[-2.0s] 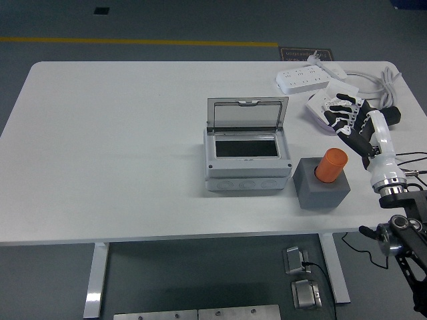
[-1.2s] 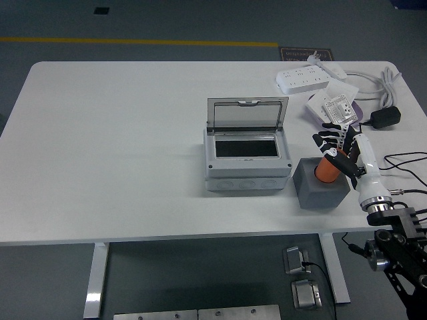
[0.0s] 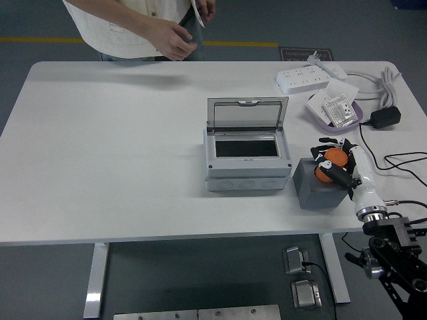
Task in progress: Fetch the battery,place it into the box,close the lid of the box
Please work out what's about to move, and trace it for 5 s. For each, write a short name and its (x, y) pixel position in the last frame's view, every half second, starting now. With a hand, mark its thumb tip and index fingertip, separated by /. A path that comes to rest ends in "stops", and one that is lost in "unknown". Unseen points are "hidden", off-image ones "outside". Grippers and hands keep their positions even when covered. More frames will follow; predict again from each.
orange cylindrical battery: (331, 165) (332, 165) (333, 165) (333, 166) (334, 163) (332, 153) (325, 137) (309, 132) (282, 135) (256, 138) (250, 136)
white and black robot hand: (313, 149)/(320, 140) (316, 153)/(320, 143) (320, 154)/(320, 147) (320, 156)/(321, 148) (320, 151)/(320, 143) (316, 139)/(315, 131) (305, 131)/(302, 122) (287, 135)/(284, 127) (262, 145)/(258, 135) (237, 148)/(232, 139) (230, 146)/(225, 137)
human hand on the left: (191, 38)/(196, 47) (187, 75)/(189, 83) (211, 117)/(205, 136) (211, 122)/(204, 139) stops
human hand on the right: (204, 14)/(207, 20) (281, 81)/(284, 86) (266, 121)/(286, 133) stops

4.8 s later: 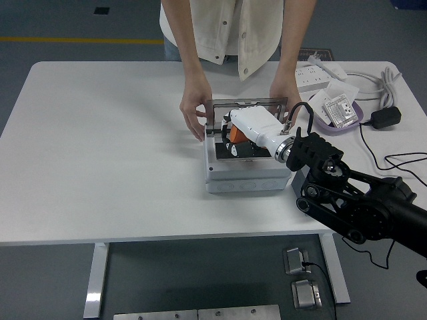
orange cylindrical battery: (249, 136) (252, 137) (252, 139) (257, 150) (250, 149) (249, 151) (262, 151) (244, 153) (230, 155) stops
white and black robot hand: (228, 145)/(223, 137) (232, 147)/(227, 138) (231, 148)/(225, 139) (222, 143)/(223, 132) (240, 110)/(241, 103) (261, 66)/(268, 69) (257, 61)/(263, 65) (248, 74)/(252, 71) (240, 85)/(243, 78) (232, 94)/(240, 90) (234, 104)/(243, 100)
human hand on the right: (268, 123)/(286, 133) (268, 123)/(286, 133) (268, 123)/(286, 133) (268, 123)/(286, 133) (268, 123)/(285, 134) (262, 142)/(285, 157) (294, 134)/(294, 147) (280, 123)/(289, 141) (270, 116)/(285, 136) (270, 127)/(286, 137) (271, 126)/(286, 137)

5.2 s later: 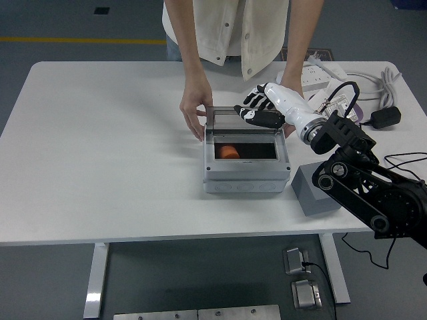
transparent hinged box lid: (246, 121) (248, 132) (248, 148) stops
white and black robot hand: (236, 107)/(244, 103) (233, 121)/(244, 121) (230, 131)/(244, 131) (259, 106)/(270, 110) (338, 73)/(326, 69) (364, 80)/(356, 77) (350, 102)/(344, 90) (354, 95)/(346, 88) (354, 92)/(346, 87) (362, 87)/(352, 78) (358, 73)/(359, 61)
human hand on the left: (211, 123)/(203, 139) (213, 123)/(203, 139) (213, 123)/(203, 139) (207, 112)/(195, 133) (109, 47)/(106, 51) outside outside outside outside outside outside
human hand on the right: (272, 125)/(286, 137) (276, 120)/(288, 135) (277, 117)/(292, 129) (270, 125)/(287, 140) (163, 59)/(171, 67) (1, 67)/(3, 76) outside outside outside outside outside

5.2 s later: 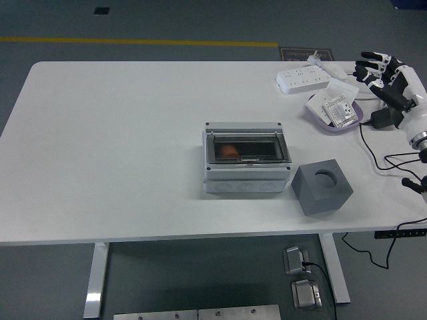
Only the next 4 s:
white and black robot hand: (357, 68)/(362, 54) (356, 69)/(365, 49) (358, 78)/(362, 51) (365, 89)/(367, 59) (365, 88)/(369, 58) (363, 81)/(364, 55) (360, 81)/(360, 55) (356, 85)/(355, 55) (356, 85)/(354, 55)

